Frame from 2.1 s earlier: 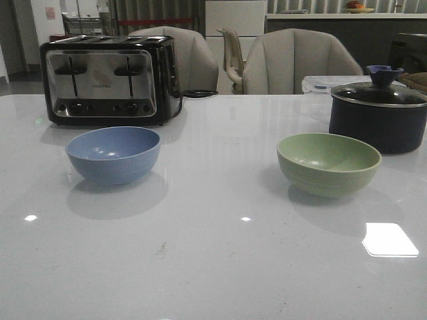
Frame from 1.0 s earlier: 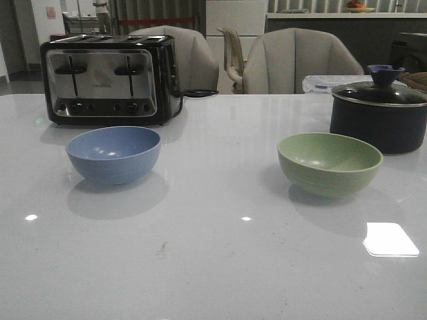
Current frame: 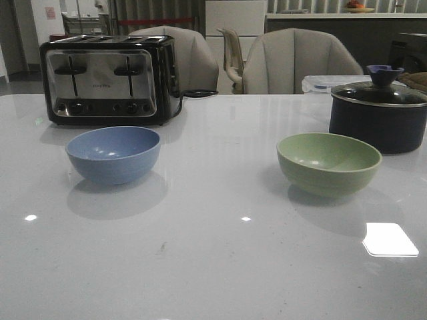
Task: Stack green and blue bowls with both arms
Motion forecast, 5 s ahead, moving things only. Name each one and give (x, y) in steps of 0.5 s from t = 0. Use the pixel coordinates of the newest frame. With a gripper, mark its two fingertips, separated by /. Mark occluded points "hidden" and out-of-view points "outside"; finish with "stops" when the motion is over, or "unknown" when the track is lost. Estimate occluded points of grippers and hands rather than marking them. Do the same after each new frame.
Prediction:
green bowl: (329, 165) (329, 165) (329, 165) (329, 165) (329, 165) (330, 165) (329, 163) (266, 152) (213, 148) (216, 182) (216, 182)
robot's right gripper: outside outside outside outside (396, 118)/outside (357, 167)/(390, 171) (365, 171)/(379, 172) (318, 102)/(330, 102) (244, 150)/(256, 149) (237, 171)/(260, 169) (246, 103)/(272, 101)

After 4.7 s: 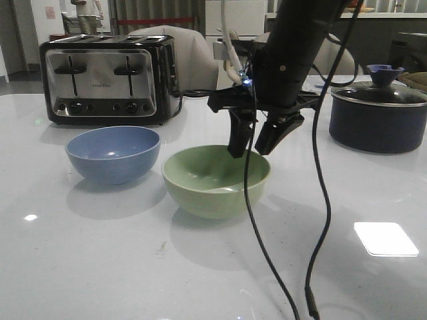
blue bowl: (113, 155) (113, 155) (113, 155) (113, 155) (113, 155) (113, 155) (111, 155) (103, 150) (125, 145) (172, 142) (219, 139)
robot's left gripper: outside outside outside outside outside (35, 131)/(71, 133) (60, 158)/(87, 160) (70, 157)/(78, 157) (72, 87)/(80, 87) (137, 86)/(145, 86) (181, 125)/(189, 126)
robot's right gripper: (233, 160)/(257, 157) (297, 63)/(326, 58) outside outside stops

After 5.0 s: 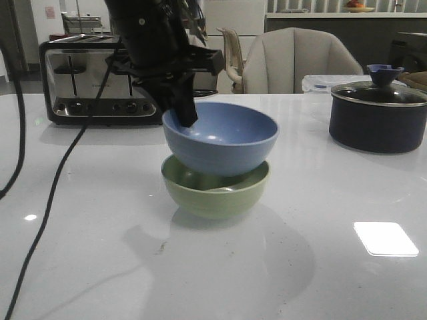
blue bowl: (220, 139) (214, 153) (212, 157) stops
robot's left gripper: (181, 126)/(189, 127) (180, 134)/(195, 136) (162, 117)/(185, 123) (100, 5)/(128, 8) outside outside outside outside outside outside outside

